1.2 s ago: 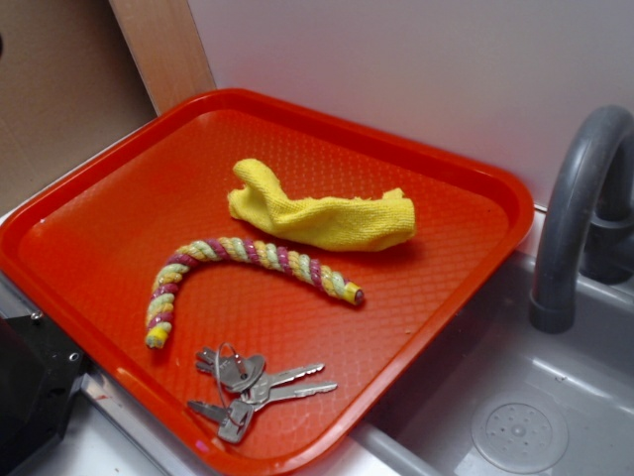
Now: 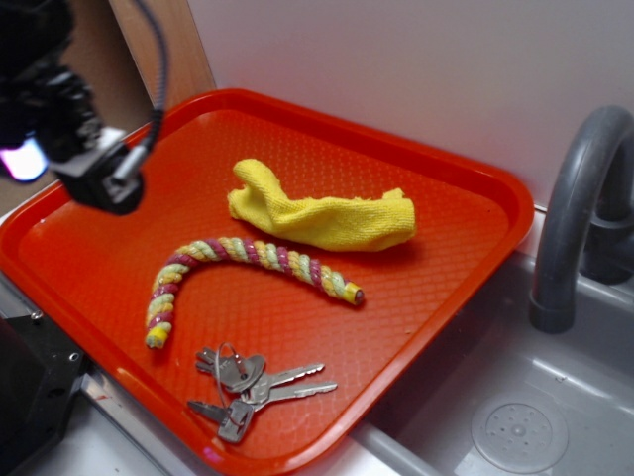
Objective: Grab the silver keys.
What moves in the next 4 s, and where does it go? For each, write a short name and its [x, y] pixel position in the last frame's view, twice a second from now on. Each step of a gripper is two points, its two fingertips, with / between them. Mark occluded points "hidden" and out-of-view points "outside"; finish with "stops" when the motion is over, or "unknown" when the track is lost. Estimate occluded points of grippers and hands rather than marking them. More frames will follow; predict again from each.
silver keys on wire ring: [248, 389] [248, 389] [248, 389] [248, 389] [248, 389] [233, 372] [198, 289] [191, 164] [204, 105]
robot's right gripper: [36, 149]/[104, 169] [24, 223]/[105, 223] [127, 307]/[210, 314] [189, 351]/[274, 368] [191, 373]/[262, 392] [210, 373]/[237, 381] [165, 245]/[184, 251] [155, 29]/[168, 38] [182, 30]/[197, 40]

